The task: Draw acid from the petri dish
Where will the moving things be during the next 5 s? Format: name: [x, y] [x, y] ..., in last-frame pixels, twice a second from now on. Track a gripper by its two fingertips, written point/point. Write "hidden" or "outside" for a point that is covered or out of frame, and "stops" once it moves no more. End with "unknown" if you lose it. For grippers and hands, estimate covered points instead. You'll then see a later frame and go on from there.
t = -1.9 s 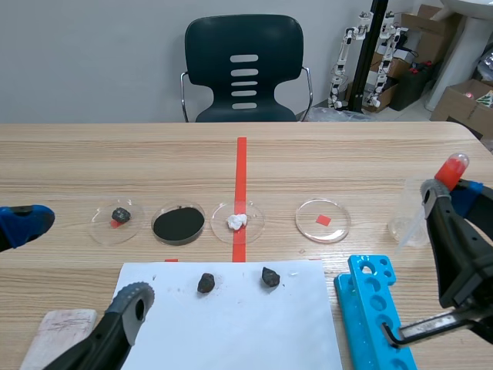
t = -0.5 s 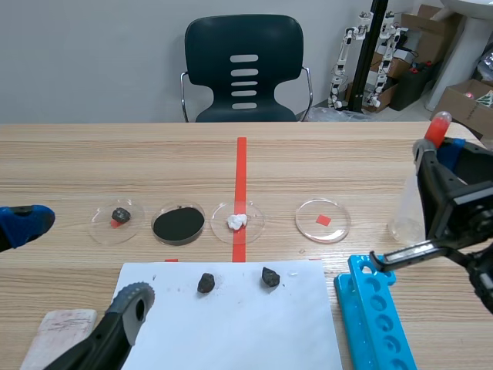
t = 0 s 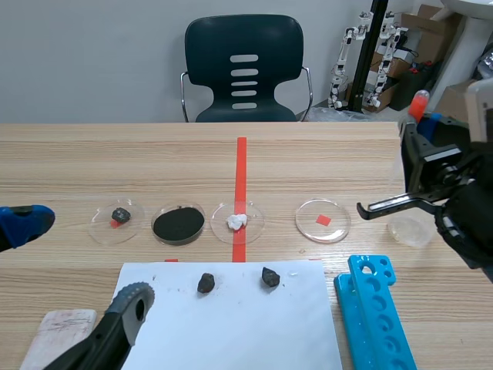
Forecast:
clear plastic pipette with red bulb: [408, 134] [384, 143] [367, 151] [352, 160] [344, 169] [344, 168] [343, 177] [341, 184] stops
robot's right gripper: [418, 121]/[421, 121] [393, 129]/[395, 129] [367, 146]/[369, 145] [357, 145]/[359, 144] [350, 154]/[352, 153] [349, 154]/[351, 153] [348, 163]/[350, 162] [348, 166]/[350, 166] stops

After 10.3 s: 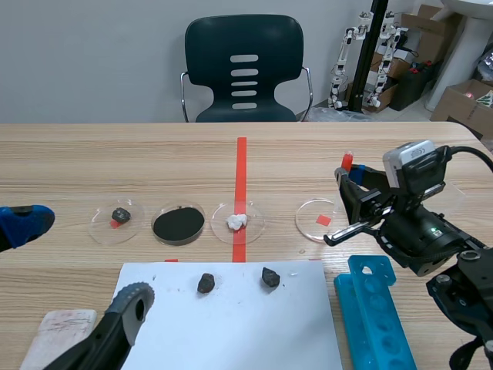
clear plastic pipette with red bulb: [341, 183] [342, 180] [343, 179] [347, 166] [355, 148] [360, 141] [367, 141] [368, 142] [367, 143] stops
robot's right gripper: [346, 168]/[352, 165] [347, 164]/[353, 162] [347, 163]/[353, 160] [350, 158]/[356, 155] [363, 128]/[370, 125] [368, 120]/[376, 117] [376, 121]/[384, 118] [376, 121]/[384, 118] [375, 123]/[384, 120] stops

